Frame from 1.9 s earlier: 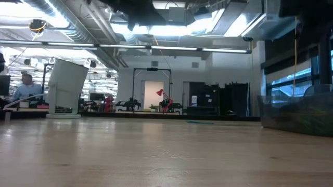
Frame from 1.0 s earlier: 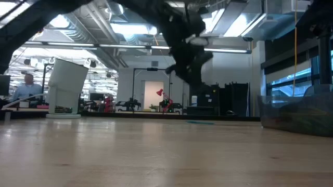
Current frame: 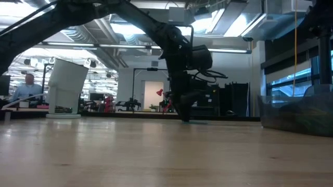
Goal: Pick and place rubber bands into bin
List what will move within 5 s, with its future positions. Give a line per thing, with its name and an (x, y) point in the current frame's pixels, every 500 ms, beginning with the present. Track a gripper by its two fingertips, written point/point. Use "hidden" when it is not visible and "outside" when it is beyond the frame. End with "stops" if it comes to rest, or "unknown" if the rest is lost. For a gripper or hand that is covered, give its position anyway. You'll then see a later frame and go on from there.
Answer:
teal rubber band: (194, 123) (198, 104) (213, 74) (229, 41) (231, 37) (233, 41) (253, 46) (274, 50) (290, 53) hidden hidden
robot's left gripper: (181, 132)/(183, 133) (194, 90)/(194, 90) (207, 46)/(207, 46) (229, 22)/(230, 22) (236, 13)/(236, 13) (234, 15)/(236, 13) (229, 22)/(234, 13) (221, 31)/(227, 22) (212, 39)/(219, 33) (196, 52)/(203, 48) (175, 62)/(179, 61)
robot's right gripper: (304, 28)/(304, 29) (304, 28)/(304, 29) (272, 14)/(271, 15) (241, 12)/(238, 19) (231, 28)/(229, 30) (231, 30)/(231, 30) (238, 24)/(238, 24) (263, 34)/(263, 34) (288, 39)/(288, 39) (307, 77)/(307, 78) (308, 84)/(312, 86)

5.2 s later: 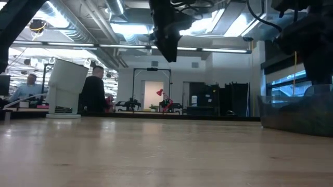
robot's left gripper: (170, 63)/(173, 63) (171, 59)/(173, 59) (169, 67)/(170, 67) (145, 53)/(145, 53) (140, 48)/(140, 48) (141, 48)/(141, 48) (141, 48)/(141, 48) (141, 48)/(141, 48) (141, 48)/(141, 48) (141, 47)/(141, 47) (143, 46)/(143, 46)
robot's right gripper: (313, 83)/(321, 86) (318, 69)/(332, 79) (322, 17)/(324, 22) outside outside outside outside outside outside outside outside

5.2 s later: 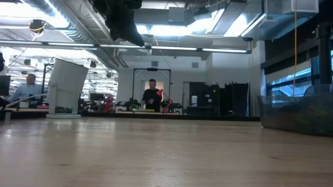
red rubber band: hidden hidden hidden (303, 57) (289, 112) stops
robot's right gripper: outside outside outside outside (295, 18)/(295, 18) (300, 51)/(300, 52) (296, 49)/(291, 54) (294, 86)/(288, 86) (303, 94)/(295, 93) (301, 107)/(297, 106) (300, 98)/(300, 98)

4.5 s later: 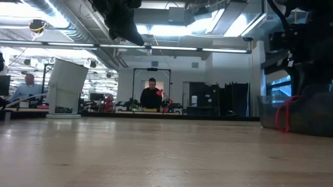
red rubber band: (287, 112) (288, 110) (292, 97) (296, 83) (297, 97) (297, 110) stops
robot's left gripper: (143, 45)/(143, 45) (143, 45)/(143, 45) (143, 45)/(143, 45) (143, 45)/(143, 45) (143, 44)/(143, 44) (153, 36)/(153, 36) (164, 20)/(164, 20) (165, 17)/(165, 17) (165, 12)/(165, 12) (165, 7)/(165, 7) (143, 12)/(143, 12)
robot's right gripper: (301, 107)/(297, 106) (300, 98)/(300, 98) (302, 53)/(302, 53) (305, 54)/(305, 55) (306, 57)/(306, 58) (291, 25)/(291, 25) (265, 12)/(265, 12) (268, 27)/(268, 27) (268, 45)/(268, 45) (267, 49)/(266, 49) (267, 48)/(266, 49)

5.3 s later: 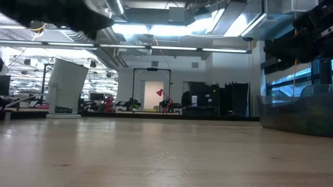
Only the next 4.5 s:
robot's left gripper: (116, 22)/(116, 22) (95, 34)/(94, 32) (86, 36)/(82, 32) (89, 47)/(86, 44) stops

